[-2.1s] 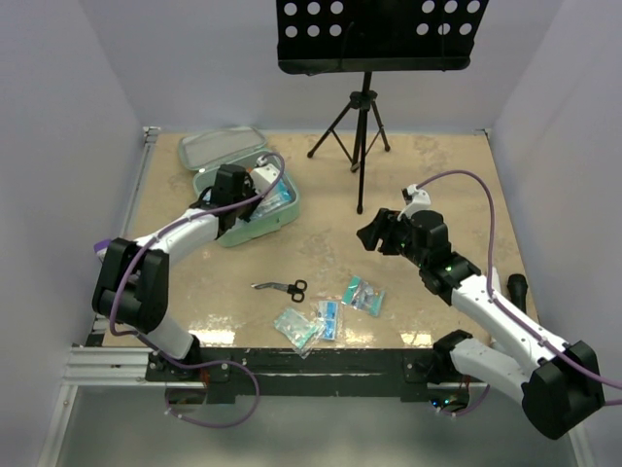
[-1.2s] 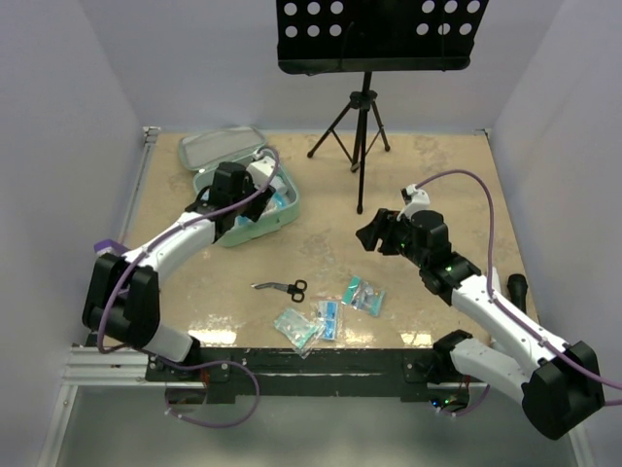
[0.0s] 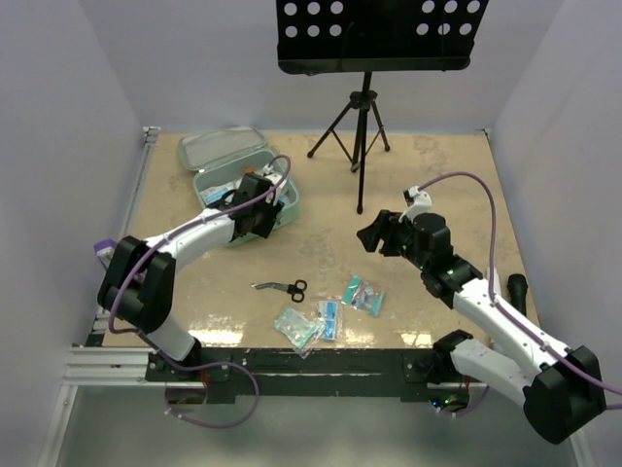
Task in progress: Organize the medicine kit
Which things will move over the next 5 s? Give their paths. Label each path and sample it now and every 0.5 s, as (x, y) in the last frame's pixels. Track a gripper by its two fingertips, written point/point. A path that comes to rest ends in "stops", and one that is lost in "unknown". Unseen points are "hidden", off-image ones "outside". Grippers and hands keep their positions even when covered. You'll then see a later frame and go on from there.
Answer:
mint green medicine case with hinged lid: (239, 185) (218, 199) (217, 204) stops
robot's left gripper: (249, 218)/(266, 227) (270, 221)/(270, 221) (280, 214)/(280, 214) (289, 205)/(289, 205) (293, 197)/(294, 197) (272, 190)/(301, 183) (274, 202)/(274, 202) (279, 213)/(279, 213) (283, 200)/(283, 200) (267, 175)/(278, 175) (290, 254)/(308, 259)

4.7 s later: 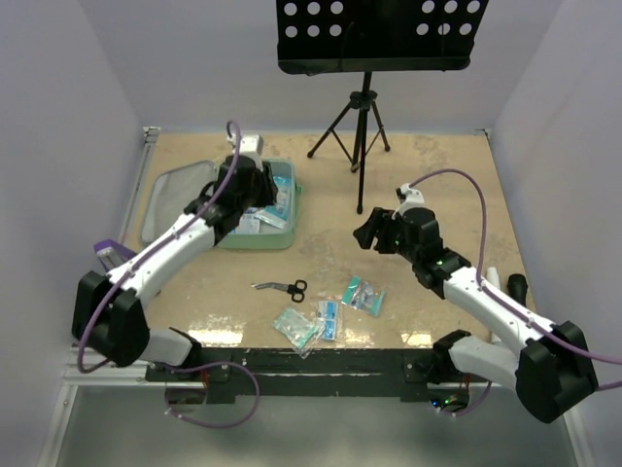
clear pouch with pale green contents: (298, 331) (298, 331) (298, 331) (301, 331) (296, 328) (286, 275) (278, 224) (274, 205) (276, 205) (276, 216) (276, 222)
robot's left gripper: (265, 189)/(278, 190) (280, 276)/(298, 281) (264, 302)/(293, 304) (275, 316)/(292, 318) (278, 319)/(278, 319) (288, 269)/(288, 269) (252, 203)/(252, 203) (258, 180)/(258, 180) (273, 190)/(273, 190) (268, 217)/(268, 217) (277, 227)/(277, 227)
robot's right gripper: (355, 232)/(375, 233) (344, 244)/(365, 243) (323, 268)/(343, 263) (316, 271)/(336, 265) (316, 267)/(337, 261) (317, 252)/(338, 247) (322, 248)/(344, 243) stops

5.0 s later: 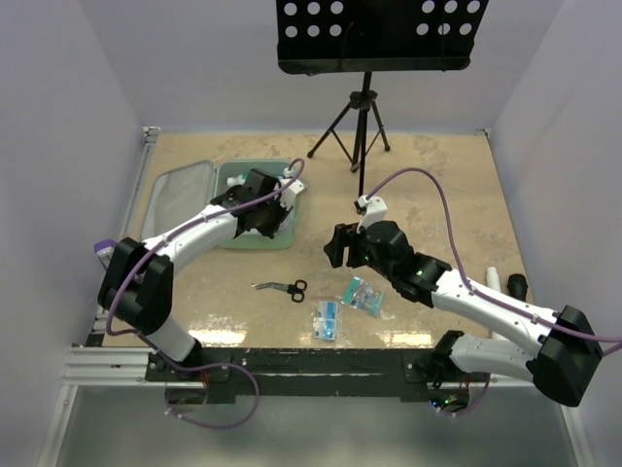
robot's left gripper: (277, 227)/(277, 227) (269, 208)/(282, 218) (257, 195)/(270, 202) (260, 201)/(262, 202) (274, 217)/(274, 217) (269, 198)/(274, 200) (238, 191)/(272, 198) (236, 223)/(265, 224) (286, 279)/(310, 287) (302, 300)/(323, 309) (306, 303)/(325, 311)
robot's right gripper: (325, 247)/(349, 241) (325, 247)/(349, 241) (325, 247)/(349, 241) (325, 248)/(349, 241) (325, 248)/(349, 242) (323, 244)/(347, 238) (324, 243)/(349, 239) (326, 247)/(351, 245) (329, 245)/(354, 243) (333, 248)/(358, 247) (334, 249)/(359, 249)

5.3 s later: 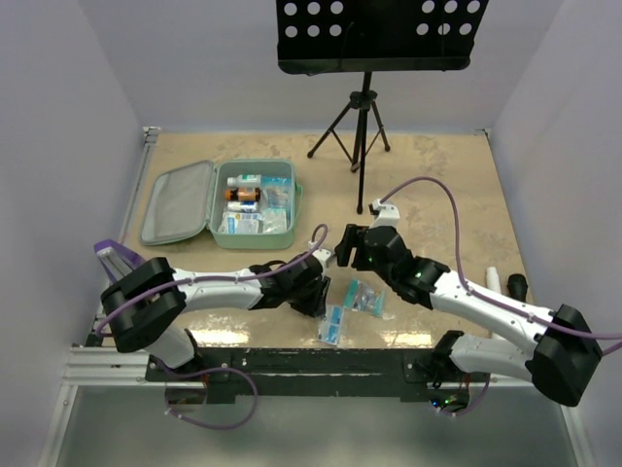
clear packet with teal header: (365, 298) (365, 298) (365, 298) (364, 299) (351, 294) (327, 276) (314, 260) stops
robot's left gripper: (316, 308)/(325, 312) (314, 306)/(314, 306) (300, 270)/(309, 272) (291, 268)/(301, 271) (292, 268)/(301, 271) (287, 268)/(296, 270) (279, 261)/(289, 262) (272, 263)/(282, 264) (272, 263)/(282, 264) (271, 263)/(280, 264) (266, 264)/(276, 264)
robot's right gripper: (335, 249)/(360, 249) (335, 250)/(361, 251) (349, 264)/(378, 268) (353, 283)/(381, 288) (345, 294)/(368, 295) (302, 255)/(325, 254) (310, 251)/(335, 250) (319, 248)/(336, 247) (316, 253)/(335, 253) (319, 255)/(336, 255) (322, 261)/(331, 260)

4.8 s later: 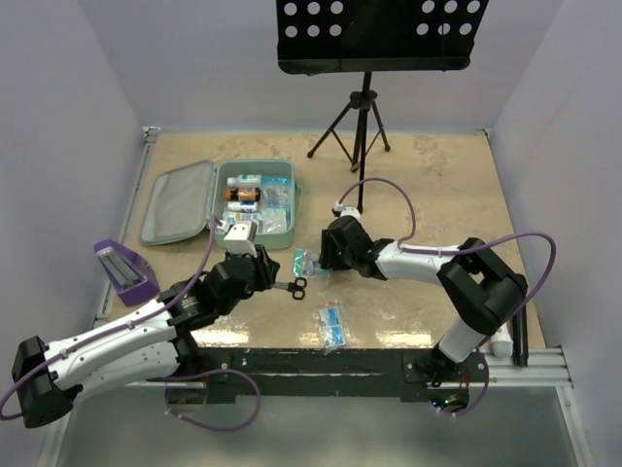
clear packet with teal header: (312, 264) (315, 263) (280, 187) (273, 205) (275, 209) (277, 217) (278, 218) hidden (277, 206) (278, 212) (277, 216)
robot's left gripper: (268, 263)/(278, 264) (265, 261)/(275, 261) (242, 243)/(253, 242) (239, 245)/(249, 244) (240, 245)/(250, 244) (240, 246)/(251, 245) (241, 246)/(251, 245) (242, 248)/(253, 247) (243, 248)/(253, 248) (246, 253)/(257, 252) (251, 258)/(261, 258)
robot's right gripper: (320, 261)/(335, 260) (328, 262)/(329, 262) (298, 187)/(299, 186) (286, 205)/(286, 205) (289, 214)/(292, 213) (286, 211)/(298, 208) (264, 209)/(268, 207) (271, 220)/(277, 217) (269, 205)/(277, 203) (283, 225)/(292, 222) (294, 234)/(309, 230)

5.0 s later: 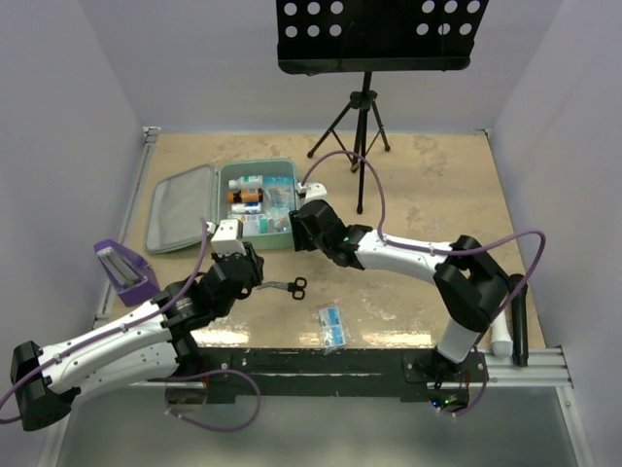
mint green medicine case with hinged lid: (224, 206) (224, 206) (226, 207) (243, 229) (257, 242) (271, 251) (273, 249) (271, 243) stops
clear pouch with pale green contents: (278, 221) (278, 221) (280, 221) (300, 239) (315, 255) (330, 270) (332, 268) (330, 261) (329, 256) stops
clear packet with teal header: (277, 216) (277, 216) (279, 216) (298, 235) (313, 252) (328, 267) (330, 265) (328, 258) (327, 253) stops
black-handled bandage scissors: (283, 287) (283, 287) (283, 287) (283, 288) (288, 295) (298, 308) stops
robot's left gripper: (251, 258)/(261, 258) (251, 258)/(262, 257) (250, 261)/(261, 260) (253, 262)/(264, 262) (258, 266)/(268, 266) (265, 266)/(275, 266) (269, 255)/(278, 255) (264, 241)/(273, 240) (258, 231)/(276, 230) (279, 272)/(287, 274) (286, 301)/(289, 302)
robot's right gripper: (295, 235)/(311, 230) (293, 198)/(311, 197) (297, 217)/(303, 217) (318, 235)/(322, 234) (337, 255)/(342, 255) (351, 267)/(355, 267) (353, 266)/(357, 267) (341, 248)/(355, 249) (306, 277)/(320, 269) (299, 310)/(311, 300) (302, 306)/(316, 298)

